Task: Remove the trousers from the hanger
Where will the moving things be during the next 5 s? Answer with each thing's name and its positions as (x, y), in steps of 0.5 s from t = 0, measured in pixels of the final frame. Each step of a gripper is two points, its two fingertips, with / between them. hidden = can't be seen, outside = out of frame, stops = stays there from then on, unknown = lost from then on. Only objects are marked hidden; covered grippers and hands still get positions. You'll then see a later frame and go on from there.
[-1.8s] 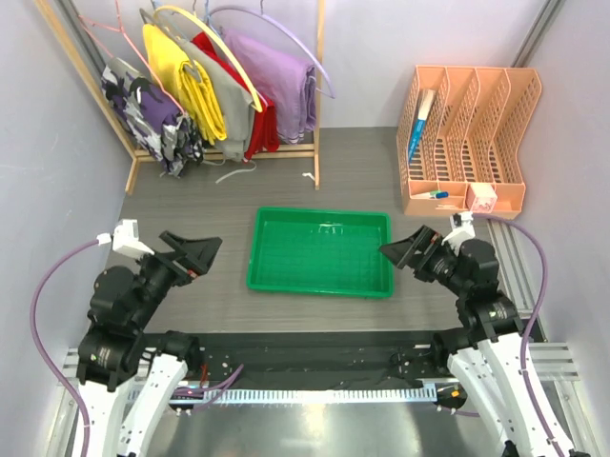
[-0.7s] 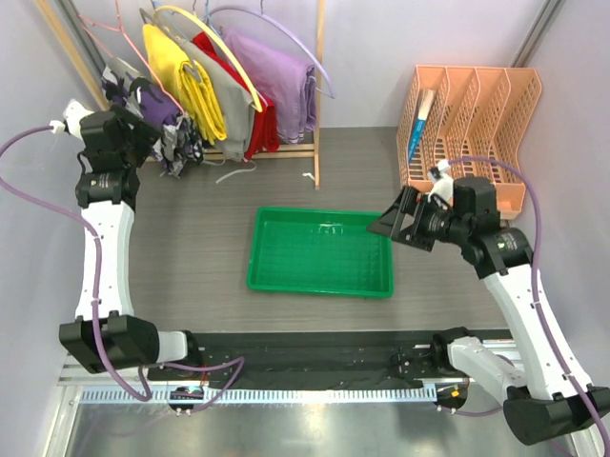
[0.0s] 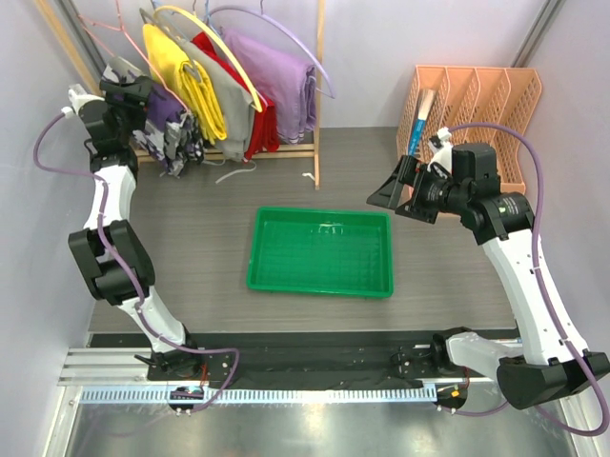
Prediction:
purple camouflage trousers: (154, 118) (154, 118) (155, 118) (158, 121) (163, 123) (157, 118) (152, 112) (152, 110) (150, 109) (147, 102) (156, 120)
robot's left gripper: (145, 102)/(148, 82) (143, 82)/(143, 63) (141, 61)/(140, 44) (149, 47)/(148, 36) (151, 38)/(151, 38) (152, 44)/(152, 44) (151, 38)/(151, 38) (153, 37)/(153, 37) (153, 37)/(153, 37) (151, 33)/(151, 33) (145, 42)/(145, 42)

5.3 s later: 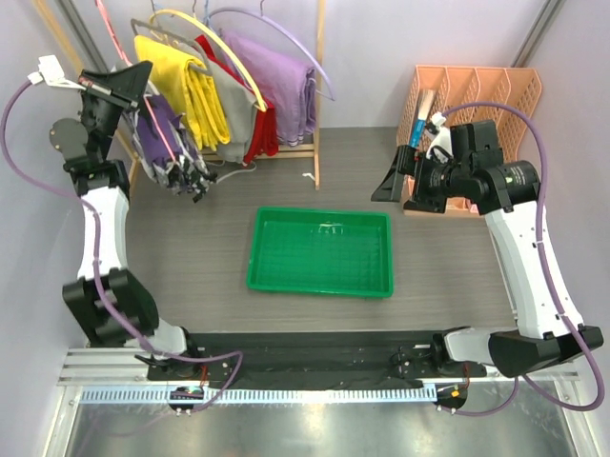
purple camouflage trousers: (165, 140) (172, 192) (184, 242) (210, 241) (203, 252) (208, 249) (194, 248) (217, 241) (225, 228) (229, 208) (219, 181)
pink wire hanger: (136, 81) (135, 121) (147, 175) (162, 180) (164, 182) (167, 182) (170, 184) (181, 185) (186, 181) (190, 190) (195, 201)
robot's left gripper: (146, 60)/(146, 60) (142, 106)/(142, 106) (155, 162)/(155, 162) (170, 164)/(170, 164) (175, 166)/(175, 166) (176, 166)/(176, 166) (177, 167)/(177, 167) (190, 170)/(190, 170) (196, 170)/(196, 170) (200, 182)/(200, 182) (205, 194)/(205, 194)
robot's right gripper: (374, 198)/(404, 206) (346, 214)/(376, 216) (295, 236)/(323, 223) (249, 257)/(269, 227) (244, 259)/(264, 230) (236, 255)/(256, 227) (240, 232)/(250, 221) (261, 225)/(263, 222) (259, 205)/(262, 202) (250, 163)/(254, 161) (248, 128)/(251, 127)

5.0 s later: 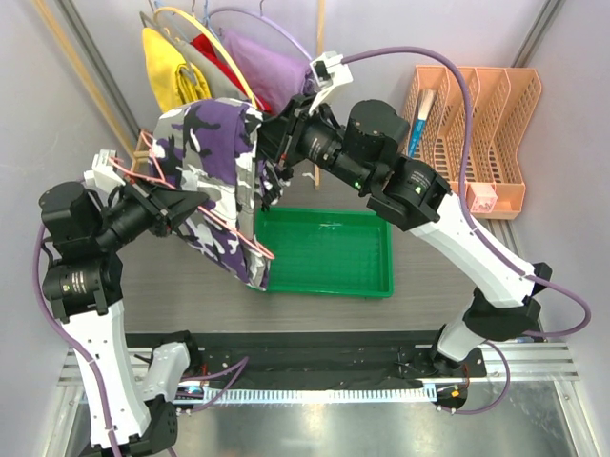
purple camouflage trousers: (217, 178) (215, 149) (251, 116) (348, 163) (381, 213) (340, 240) (319, 253) (330, 253) (338, 262) (330, 264) (330, 264)
pink wire hanger: (195, 202) (197, 214) (196, 227) (191, 233) (191, 226) (190, 225) (188, 223) (189, 224) (189, 222) (187, 214) (188, 201)
robot's left gripper: (205, 194)/(205, 194) (210, 209)/(210, 209) (212, 225)/(212, 225) (200, 226)/(200, 226) (200, 218)/(200, 218) (199, 217)/(199, 217) (198, 214)/(198, 214) (199, 215)/(199, 215) (200, 215)/(200, 215) (198, 206)/(198, 206) (198, 194)/(198, 194)
robot's right gripper: (248, 126)/(252, 124) (243, 81)/(247, 81) (276, 41)/(281, 41) (387, 117)/(392, 117) (392, 173)/(398, 172) (340, 202)/(344, 201) (296, 225)/(300, 224) (324, 219)/(328, 217) (322, 257)/(325, 254) (292, 287)/(308, 271) (316, 277)/(345, 255)

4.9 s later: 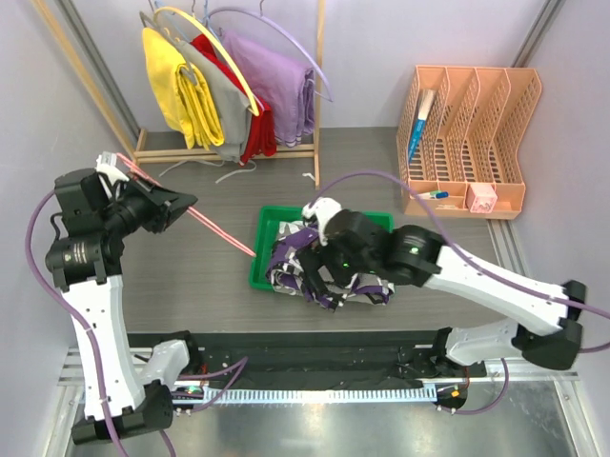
pink wire hanger: (185, 206) (200, 185) (211, 197) (214, 199) (215, 199) (215, 197) (221, 192) (239, 179) (234, 152) (232, 157) (226, 170)
robot's left gripper: (195, 197)/(195, 197) (219, 178)/(219, 178) (226, 195)/(226, 195) (231, 199)/(231, 199) (231, 198)/(231, 198) (231, 196)/(231, 196) (228, 195)/(232, 188) (223, 219)/(229, 212) (257, 229)/(264, 225) (248, 232)/(257, 225) (243, 228)/(251, 221)
robot's right gripper: (307, 280)/(335, 257) (318, 262)/(346, 241) (246, 225)/(263, 216) (228, 231)/(240, 227) (240, 216)/(252, 211) (222, 231)/(231, 227) (227, 224)/(227, 224) (240, 208)/(240, 209) (230, 184)/(230, 184) (230, 192)/(230, 192) (225, 200)/(225, 200)

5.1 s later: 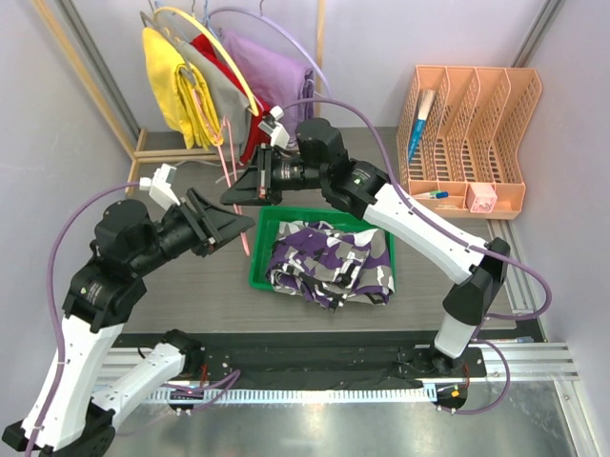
pink wire hanger: (226, 171) (223, 179) (180, 209) (140, 168) (136, 137) (112, 102) (113, 83) (117, 69) (120, 66) (120, 59) (129, 59)
robot's left gripper: (246, 226)/(253, 219) (248, 234)/(248, 234) (209, 277)/(209, 277) (169, 232)/(169, 232) (153, 195)/(153, 195) (127, 154)/(127, 154) (134, 124)/(134, 124) (139, 108)/(139, 108) (140, 103)/(140, 103) (144, 95)/(144, 95) (153, 100)/(153, 100)
robot's right gripper: (223, 201)/(223, 201) (215, 212)/(216, 212) (260, 238)/(274, 237) (328, 258)/(341, 255) (353, 270)/(365, 266) (353, 265)/(369, 263) (343, 263)/(360, 264) (336, 262)/(353, 263) (330, 260)/(348, 261) (329, 258)/(347, 258) (328, 255)/(346, 255)

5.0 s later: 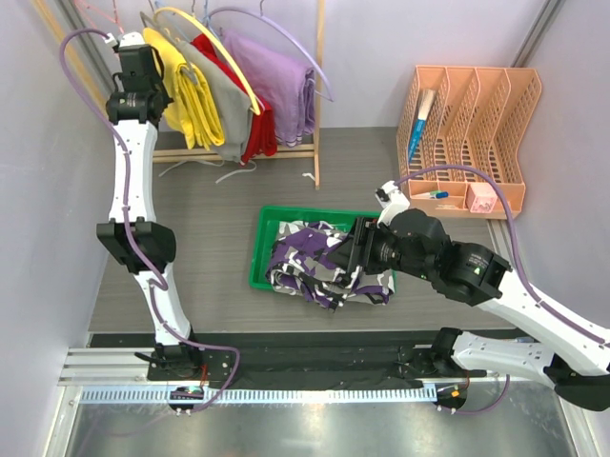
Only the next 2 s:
pink wire hanger: (129, 59) (128, 64) (136, 63) (146, 62) (147, 66)
robot's left gripper: (153, 99)/(153, 99) (151, 108)/(151, 108) (143, 112)/(163, 104) (127, 121)/(161, 106) (202, 216)/(220, 208)
robot's right gripper: (328, 255)/(346, 255) (327, 254)/(344, 253) (337, 258)/(354, 258) (352, 263)/(371, 262) (359, 267)/(380, 269)

